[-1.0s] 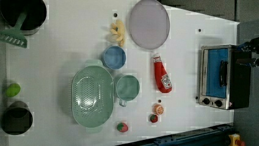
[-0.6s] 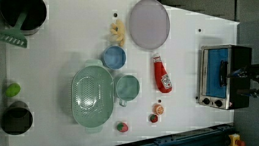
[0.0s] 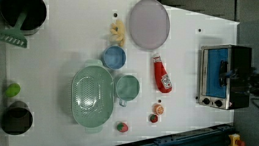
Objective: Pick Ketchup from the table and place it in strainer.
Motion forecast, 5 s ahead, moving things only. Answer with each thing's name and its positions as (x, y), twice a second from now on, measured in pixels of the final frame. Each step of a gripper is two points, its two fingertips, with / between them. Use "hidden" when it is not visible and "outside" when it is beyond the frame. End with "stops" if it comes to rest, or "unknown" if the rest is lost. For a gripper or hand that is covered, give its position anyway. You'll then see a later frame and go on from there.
red ketchup bottle: (162, 75) (162, 75) (162, 75) (162, 75) (162, 75) (173, 74) (189, 71) (195, 70) (178, 73) (121, 94) (98, 100)
robot gripper: (220, 75)/(230, 87) (191, 88)/(201, 87) (179, 81)/(190, 81) (166, 81)/(177, 81) (157, 81)/(168, 81) (167, 80)/(177, 79) (182, 77)/(193, 77) (188, 77)/(199, 77) (170, 81)/(180, 81) (112, 103)/(125, 103) (89, 109)/(102, 109)

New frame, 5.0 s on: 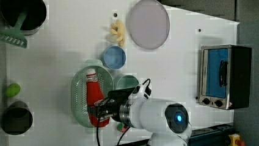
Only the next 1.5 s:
red ketchup bottle: (96, 100) (91, 100) stops
robot gripper: (88, 109)/(100, 110) (91, 100)/(106, 101) (138, 66)/(155, 74) (182, 46)/(197, 59)

